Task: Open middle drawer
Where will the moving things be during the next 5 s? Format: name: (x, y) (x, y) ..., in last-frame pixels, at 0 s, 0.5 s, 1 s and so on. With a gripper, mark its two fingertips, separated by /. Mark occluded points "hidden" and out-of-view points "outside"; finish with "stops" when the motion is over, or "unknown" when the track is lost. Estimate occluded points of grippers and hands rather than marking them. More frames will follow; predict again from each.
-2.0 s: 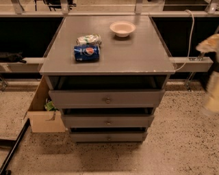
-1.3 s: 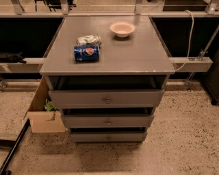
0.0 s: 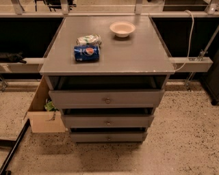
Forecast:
robot gripper: outside outside outside outside outside (217, 46)/(218, 125) (174, 48)/(218, 120) (164, 45)/(207, 110) (135, 45)/(167, 95) (129, 48)/(160, 98) (126, 66)/(161, 119)

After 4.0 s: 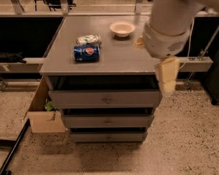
robot gripper: (135, 45)/(167, 95) (129, 48)/(160, 98) (126, 66)/(161, 119) (124, 84)/(164, 141) (122, 88)/(163, 146) (118, 96)/(159, 150) (114, 103)/(155, 154) (118, 110)/(157, 158) (134, 114)/(168, 160) (137, 115)/(169, 161) (139, 116)/(171, 161)

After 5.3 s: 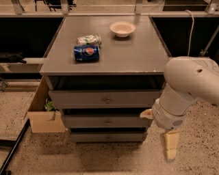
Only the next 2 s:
robot gripper: (140, 116)/(170, 162) (142, 115)/(164, 162) (143, 115)/(162, 163) (149, 117)/(166, 166) (165, 122)/(180, 174)

